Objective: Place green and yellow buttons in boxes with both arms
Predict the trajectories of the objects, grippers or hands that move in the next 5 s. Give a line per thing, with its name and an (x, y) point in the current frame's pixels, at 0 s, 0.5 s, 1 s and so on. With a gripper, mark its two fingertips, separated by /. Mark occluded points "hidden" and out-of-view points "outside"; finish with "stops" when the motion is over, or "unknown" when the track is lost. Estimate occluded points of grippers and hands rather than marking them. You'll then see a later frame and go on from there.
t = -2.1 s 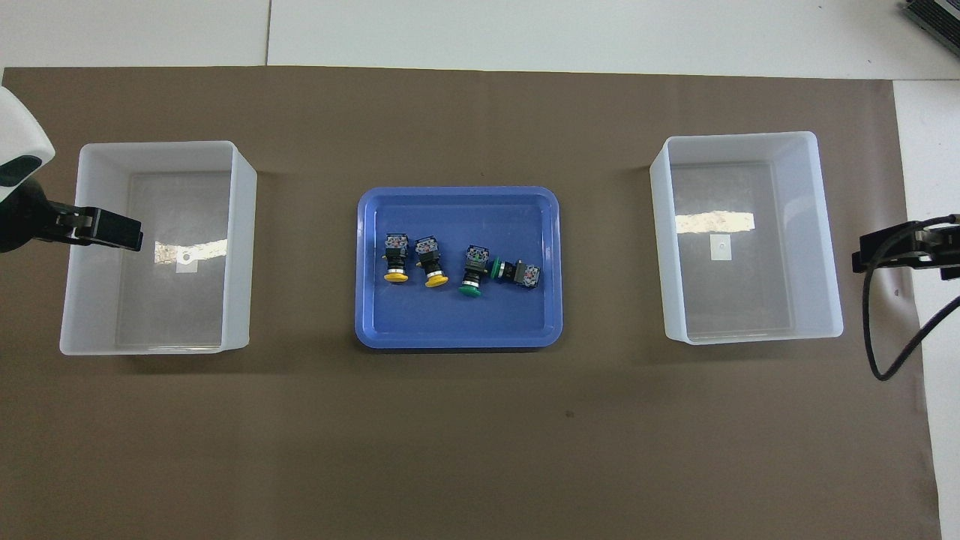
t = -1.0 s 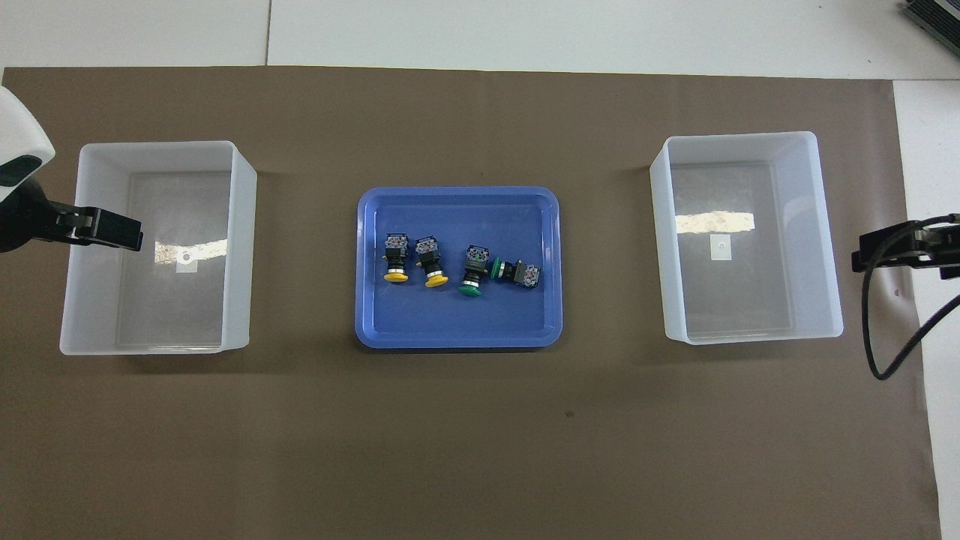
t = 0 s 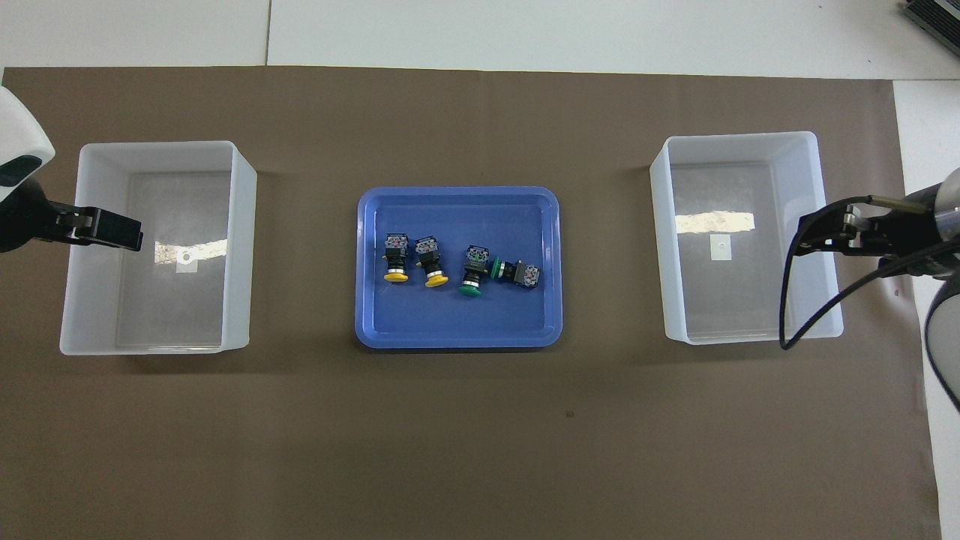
green push button: (516, 273) (516, 273) (516, 273) (516, 273) hidden (516, 273) (515, 268) (527, 255) (657, 229) (742, 250) (750, 268)
robot's right gripper: (882, 267)/(803, 248) (737, 260)/(673, 227) (598, 260)/(553, 219) (535, 275)/(502, 229) (524, 294)/(494, 251) (529, 292)/(500, 249) (530, 283)/(513, 257) (541, 273)/(524, 245) (683, 236)/(651, 215) (781, 245)/(747, 244) (767, 257)/(736, 258)

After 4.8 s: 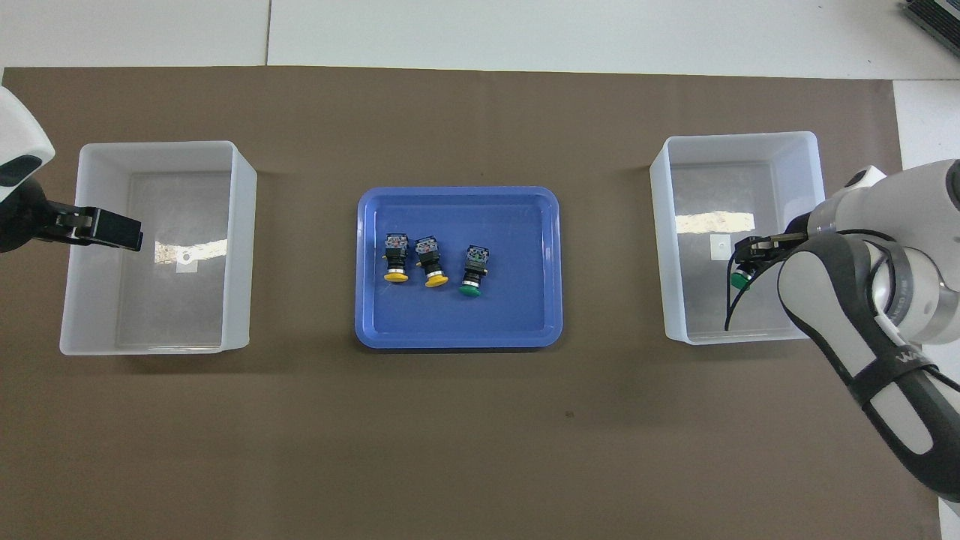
yellow push button: (396, 258) (396, 258) (396, 258) (396, 258) (396, 258) (398, 258) (391, 253) (323, 230) (215, 211) (140, 199) (146, 212)
robot's left gripper: (131, 239)/(48, 231) (131, 239)/(48, 231) (182, 238)/(102, 224) (336, 243)/(271, 235) (386, 259)/(329, 252) (422, 262)/(373, 257) (407, 255)/(386, 254) (329, 228)/(306, 230) (221, 208)/(197, 212) (136, 193)/(111, 194) (141, 211)/(117, 210)
robot's right gripper: (769, 256)/(738, 257) (767, 257)/(734, 258) (779, 226)/(724, 225) (656, 231)/(599, 215) (602, 240)/(548, 225) (583, 245)/(529, 231) (583, 244)/(529, 231) (564, 243)/(511, 230) (508, 266)/(456, 259) (505, 258)/(454, 252) (495, 260)/(460, 256)

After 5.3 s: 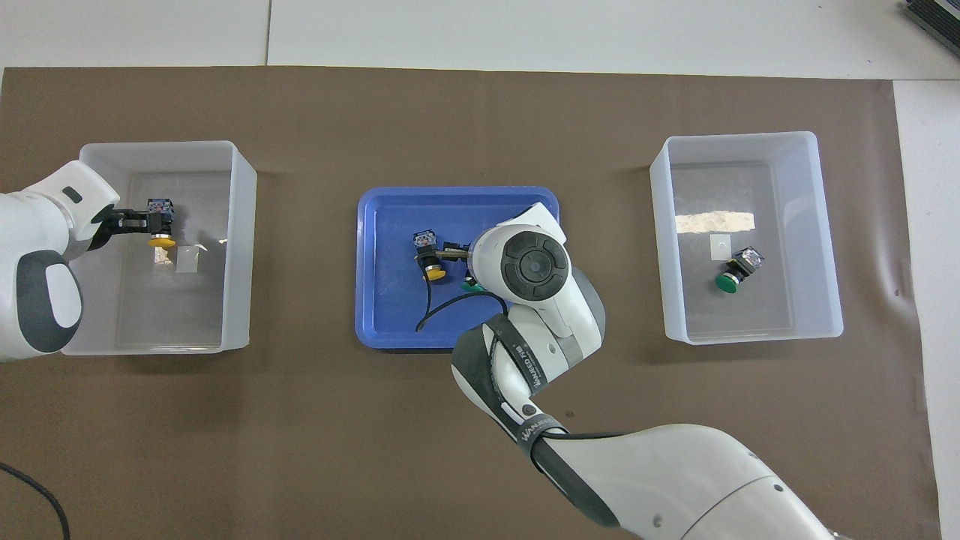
yellow push button: (429, 255) (429, 255) (429, 255) (429, 255) (429, 255) (429, 255) hidden (339, 237) (216, 215) (179, 198) (199, 208)
green push button: (475, 267) (571, 217) (699, 206) (735, 231) (726, 240) (718, 243) stops
robot's left gripper: (148, 214)/(112, 213) (141, 204)/(85, 203) (187, 208)/(128, 210) (340, 233)/(285, 241) (425, 249)/(377, 260) (448, 243)/(405, 252) (438, 250)/(415, 255) (340, 234)/(312, 240) (206, 200)/(176, 204) (183, 188)/(156, 189) (204, 201)/(165, 200)
robot's right gripper: (490, 255)/(467, 252) (587, 201)/(562, 194) (708, 190)/(682, 188) (742, 213)/(718, 214) (752, 216)/(706, 217) (786, 198)/(726, 191) (854, 221)/(784, 212) (920, 257)/(840, 250) (954, 270)/(870, 263) (955, 270)/(871, 263) outside/(879, 263)

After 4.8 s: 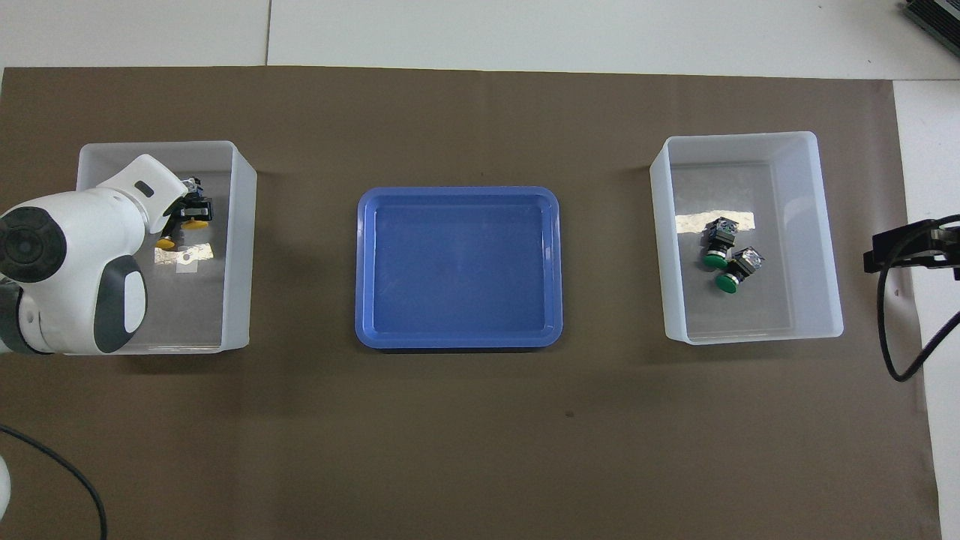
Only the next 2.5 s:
robot's left gripper: (200, 199)/(170, 200) (212, 201)/(155, 201) (185, 209)/(118, 208) (174, 205)/(93, 201) (142, 217)/(54, 211) (130, 229)/(42, 223)

